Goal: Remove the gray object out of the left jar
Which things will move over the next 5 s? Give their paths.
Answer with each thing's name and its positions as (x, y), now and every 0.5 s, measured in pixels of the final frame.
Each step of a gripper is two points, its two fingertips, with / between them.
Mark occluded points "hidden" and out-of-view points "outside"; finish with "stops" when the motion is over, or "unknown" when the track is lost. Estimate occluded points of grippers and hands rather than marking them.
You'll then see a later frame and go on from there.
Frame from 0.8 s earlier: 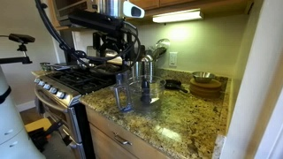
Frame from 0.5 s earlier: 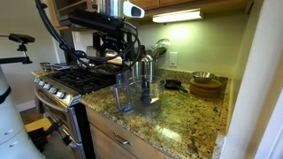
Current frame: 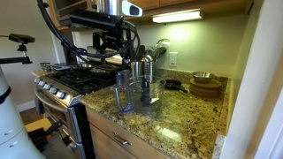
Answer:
gray food processor blade: (146, 93) (146, 93) (146, 93) (146, 93) (146, 93) (146, 93) (146, 93) (146, 93) (146, 93) (147, 87) (147, 81)
gripper: (124, 67)/(105, 61) (132, 62)/(114, 60) (144, 64)/(127, 63) (146, 65)/(130, 64) (148, 70)/(132, 69) (152, 78)/(136, 77) (153, 82)/(137, 81) (152, 85)/(140, 84) (151, 85)/(143, 85) (151, 83)/(143, 83) (151, 74)/(144, 74)

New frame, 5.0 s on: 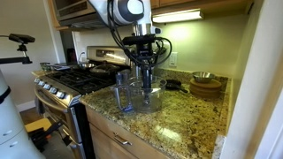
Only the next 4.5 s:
gray food processor blade: (147, 81) (146, 69) (138, 58) (129, 62) (120, 65) (114, 72) (113, 81) (116, 88) (118, 91) (119, 91)
gripper: (151, 74)/(144, 74) (150, 62)/(143, 62) (142, 51)/(134, 52) (130, 50)/(123, 50) (122, 57)/(114, 58) (117, 65)/(110, 65) (116, 73)/(110, 73) (119, 81)/(113, 81) (122, 84)/(115, 84) (124, 82)/(115, 82)

